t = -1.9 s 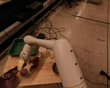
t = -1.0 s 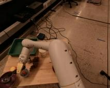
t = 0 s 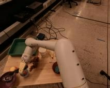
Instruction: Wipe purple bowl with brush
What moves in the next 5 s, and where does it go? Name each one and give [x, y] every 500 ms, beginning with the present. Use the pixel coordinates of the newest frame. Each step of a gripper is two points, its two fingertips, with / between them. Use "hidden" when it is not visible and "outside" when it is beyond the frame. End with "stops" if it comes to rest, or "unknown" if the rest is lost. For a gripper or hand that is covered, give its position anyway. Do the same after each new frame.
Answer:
black dish brush: [14, 73] [10, 73] [10, 74] [11, 75] [13, 73] [14, 72] [13, 71] [10, 73] [10, 77] [13, 77] [14, 75]
robot's right gripper: [21, 75]/[21, 75] [16, 73]/[16, 73] [15, 74]/[15, 74] [19, 76]/[19, 76] [22, 75]/[21, 76] [22, 73]/[22, 73] [20, 71]/[20, 71] [17, 73]/[17, 73] [16, 78]/[16, 78] [20, 79]/[20, 80] [22, 75]/[21, 75]

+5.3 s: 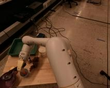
black dish brush: [13, 72] [12, 72] [11, 72] [13, 72] [15, 72] [14, 71] [13, 71] [12, 74] [13, 76] [16, 76] [15, 73]
robot's right gripper: [20, 73]/[19, 73] [17, 71]/[17, 71] [17, 73]/[16, 73] [19, 74]/[19, 74] [22, 73]/[21, 73] [20, 71]/[20, 71] [18, 71]/[18, 71] [17, 74]/[17, 74] [19, 77]/[18, 77] [23, 75]/[22, 75] [23, 72]/[22, 72]

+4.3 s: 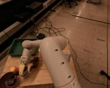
black dish brush: [16, 77] [15, 74] [14, 71] [12, 74] [12, 77] [15, 76] [14, 73] [11, 72] [10, 74] [11, 75] [13, 77]
purple bowl: [8, 80] [9, 80] [10, 80] [8, 80] [7, 80] stops
robot's right gripper: [22, 76]/[21, 77] [24, 72]/[23, 73] [20, 71]/[19, 71] [18, 73]/[18, 73] [18, 78]/[18, 78] [22, 76]/[22, 76] [20, 73]/[20, 73] [17, 72]/[16, 72] [16, 74]/[16, 74] [17, 77]/[17, 77] [19, 77]/[19, 77]

